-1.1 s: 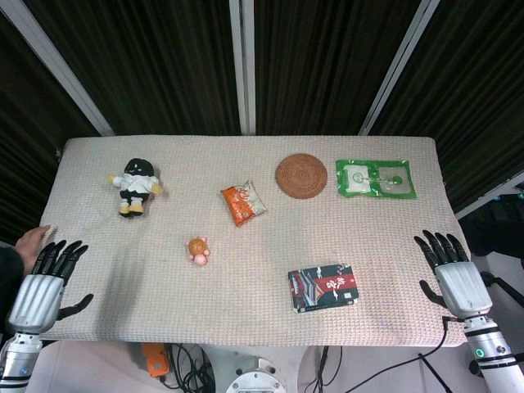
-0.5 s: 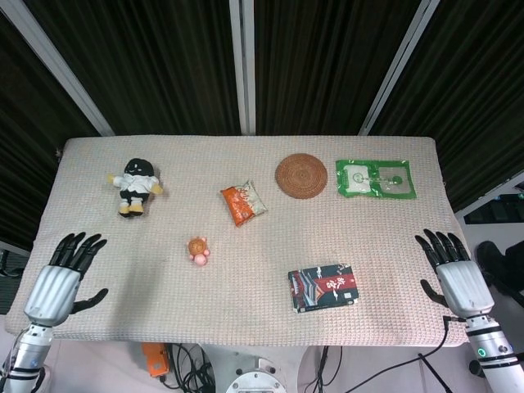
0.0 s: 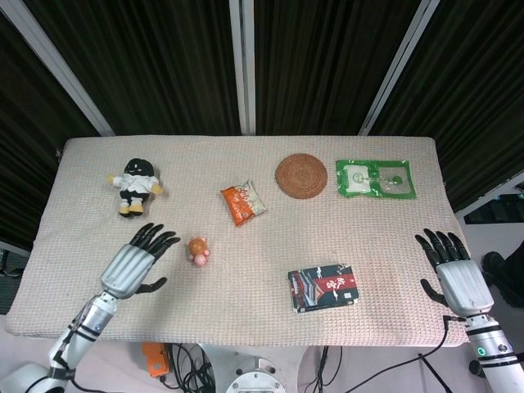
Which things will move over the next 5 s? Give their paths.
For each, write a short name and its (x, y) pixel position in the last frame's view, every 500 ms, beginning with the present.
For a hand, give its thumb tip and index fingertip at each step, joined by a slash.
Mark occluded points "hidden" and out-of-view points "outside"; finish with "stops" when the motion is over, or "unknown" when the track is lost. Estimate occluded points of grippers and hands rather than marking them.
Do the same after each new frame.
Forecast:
left robot hand: (165, 279)/(180, 238) (191, 269)/(206, 237) (193, 262)/(207, 237) (195, 261)/(200, 246) (196, 261)/(208, 239) (196, 260)/(207, 241) (198, 259)/(203, 246) (198, 260)/(204, 244) (198, 261)/(204, 242) (196, 259)/(195, 250) (185, 262)/(189, 242)
right robot hand: (423, 279)/(415, 235) (427, 278)/(421, 234) (430, 278)/(424, 233) stops

